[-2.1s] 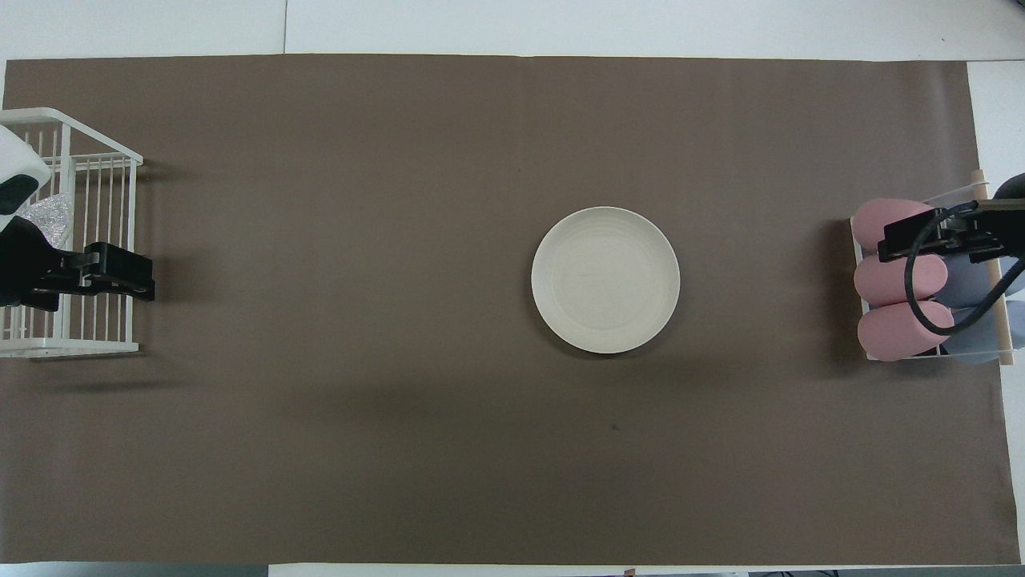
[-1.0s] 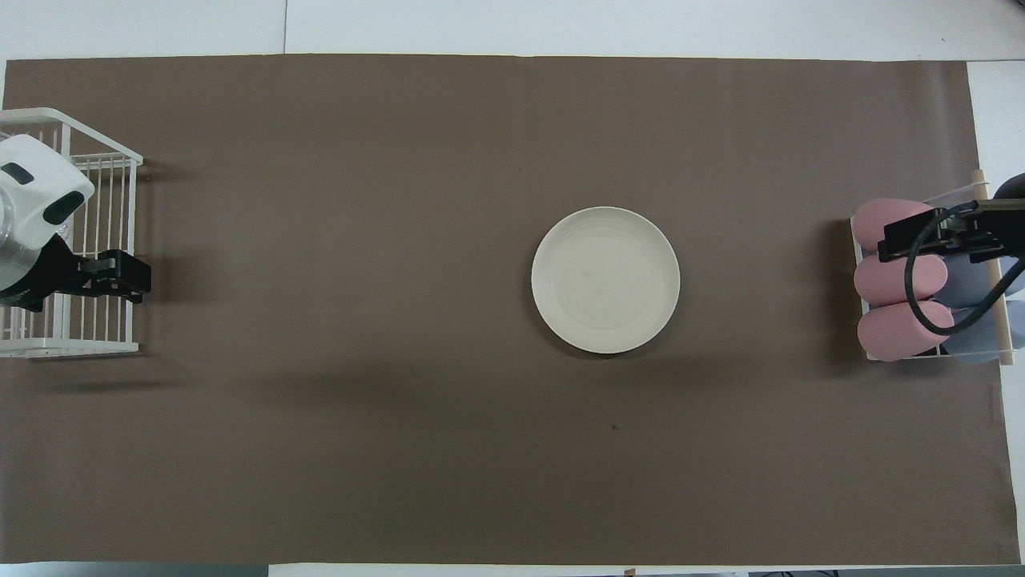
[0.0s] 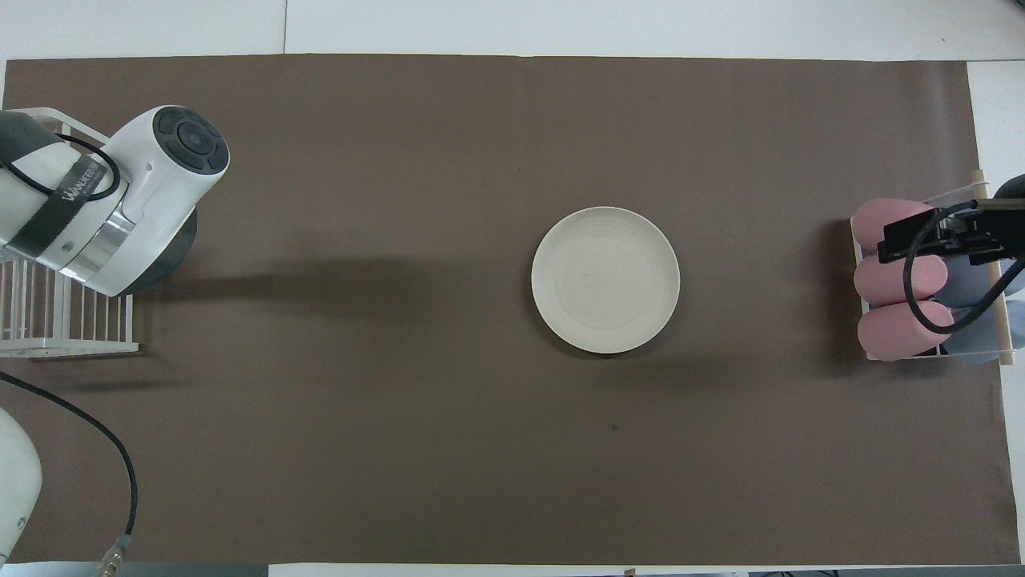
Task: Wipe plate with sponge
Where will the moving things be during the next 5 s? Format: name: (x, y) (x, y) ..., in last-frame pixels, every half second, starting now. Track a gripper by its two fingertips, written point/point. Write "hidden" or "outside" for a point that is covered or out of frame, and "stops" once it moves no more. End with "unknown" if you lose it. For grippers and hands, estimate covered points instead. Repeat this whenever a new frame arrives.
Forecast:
silver mesh sponge: hidden (22, 234) (22, 234) (32, 243) (134, 250) (248, 277) (346, 321) (411, 361) (452, 388) (461, 395) (458, 401)
robot's left gripper: (99, 246)/(15, 226) (77, 234)/(4, 216) (40, 222)/(34, 220) (42, 218)/(37, 217) (132, 231)/(128, 232) (207, 229)/(204, 232) (309, 284)/(308, 287) (419, 374)/(418, 375) (445, 385)/(444, 386) (446, 386)/(446, 387) (449, 395)/(449, 396)
robot's right gripper: (972, 252)/(885, 251) (972, 254)/(885, 252) (972, 255)/(885, 253) (972, 255)/(885, 253) (969, 260)/(882, 253) (919, 309)/(835, 269) (758, 370)/(698, 297) (567, 408)/(544, 321) (496, 446)/(487, 361) (500, 456)/(493, 377) (491, 422)/(489, 401)

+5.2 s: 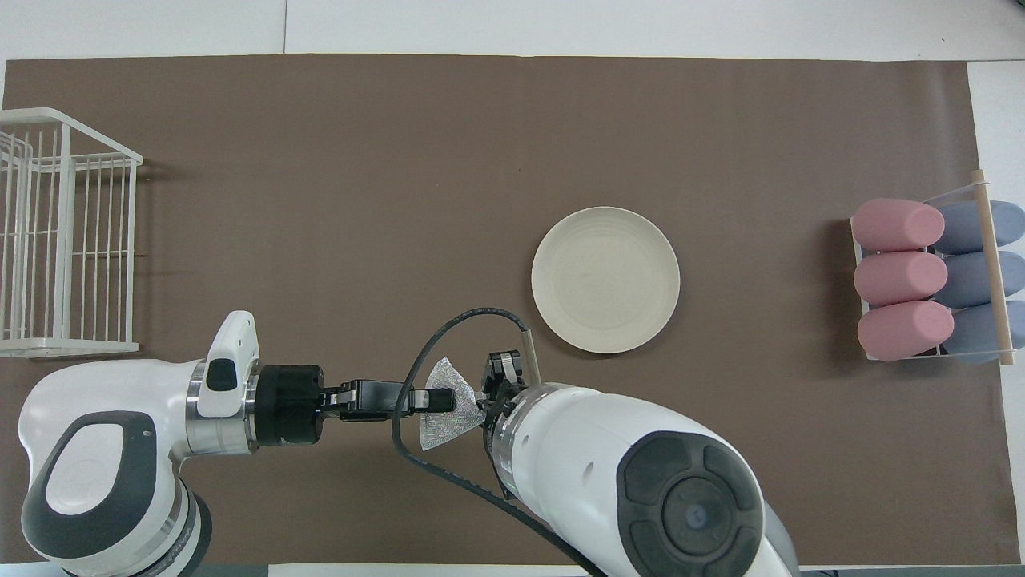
silver mesh sponge: (456, 404) (472, 398) (513, 348) (545, 312) (596, 295) (581, 299) (572, 302) (606, 288) (577, 300) (556, 308) (555, 313)
robot's left gripper: (450, 398)/(450, 398) (449, 400)/(446, 404) (429, 401)/(415, 412) (360, 396)/(330, 403) (305, 392)/(257, 392) (267, 387)/(207, 387) (258, 385)/(197, 386) (258, 385)/(197, 386) (258, 385)/(197, 386) (258, 385)/(197, 386) (274, 374)/(219, 385)
robot's right gripper: (491, 416)/(489, 406) (491, 416)/(490, 407) (552, 332)/(549, 324) (567, 309)/(565, 303) (610, 284)/(607, 278) (625, 279)/(622, 273) (582, 302)/(579, 296) (641, 273)/(637, 268) (605, 289)/(602, 283) (583, 300)/(580, 294) (579, 304)/(576, 297)

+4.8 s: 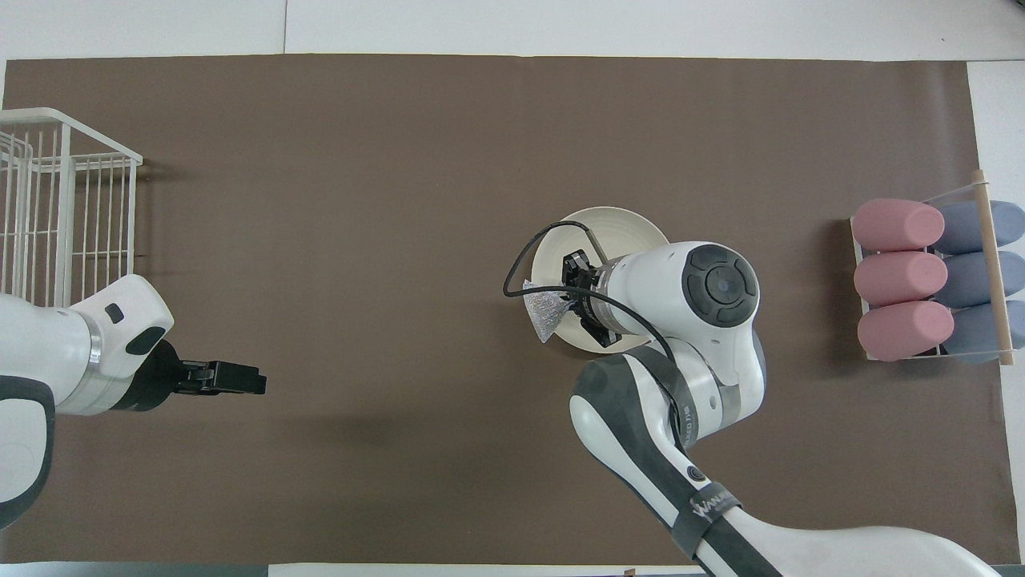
silver mesh sponge: (548, 311) (562, 319) (530, 362) (486, 386) (472, 397) (475, 394) (483, 391) (487, 390) (446, 384) (293, 375) (180, 367)
robot's left gripper: (258, 384)/(197, 386) (305, 349)/(268, 373) (356, 318)/(345, 354) (436, 346)/(417, 379) (456, 349)/(439, 383) (468, 368)/(462, 376) (465, 373)/(464, 375) (460, 371)/(459, 373) (386, 359)/(384, 361) (273, 352)/(270, 354) (107, 326)/(102, 327)
robot's right gripper: (572, 303)/(569, 297) (597, 322)/(594, 313) (518, 391)/(515, 382) (510, 396)/(507, 386) (510, 395)/(508, 386) (510, 395)/(508, 385) (511, 394)/(509, 385) (581, 402)/(546, 339) (772, 351)/(695, 303) (908, 292)/(822, 273) (925, 253)/(842, 252)

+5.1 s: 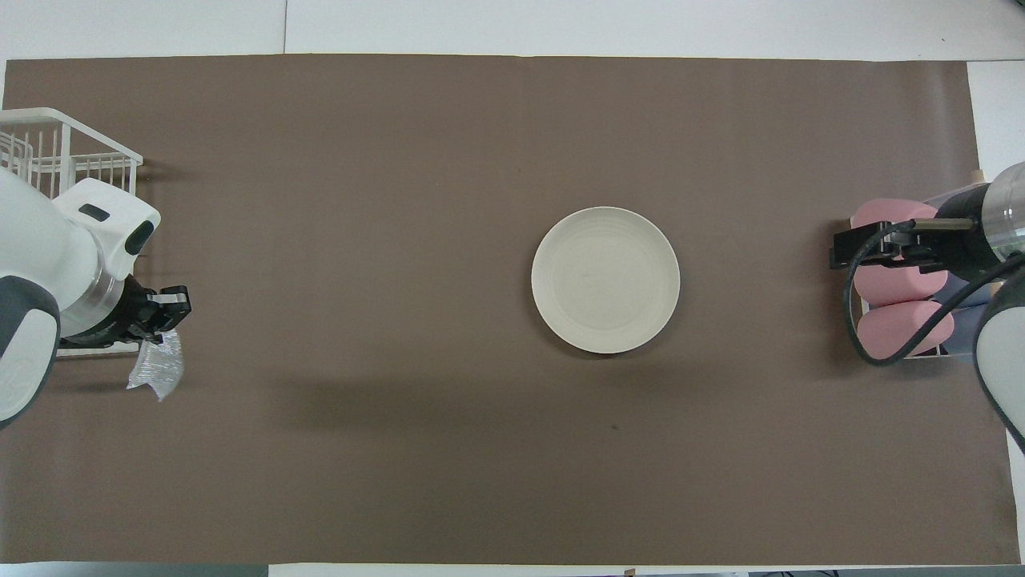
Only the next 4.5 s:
silver mesh sponge: (157, 365) hidden hidden hidden hidden hidden hidden (35, 234) stops
robot's left gripper: (66, 311)/(60, 312) outside (15, 231)/(11, 231) (30, 231)/(25, 232) (60, 229)/(12, 231) (94, 228)/(11, 237) (114, 219)/(29, 246) (109, 267)/(22, 297) (114, 298)/(22, 317) (124, 283)/(35, 293)
robot's right gripper: (928, 241)/(846, 244) (952, 237)/(869, 238) (951, 237)/(867, 240) (971, 238)/(887, 239) (975, 238)/(890, 238) (971, 238)/(887, 239) (971, 238)/(887, 239) (972, 238)/(887, 238) stops

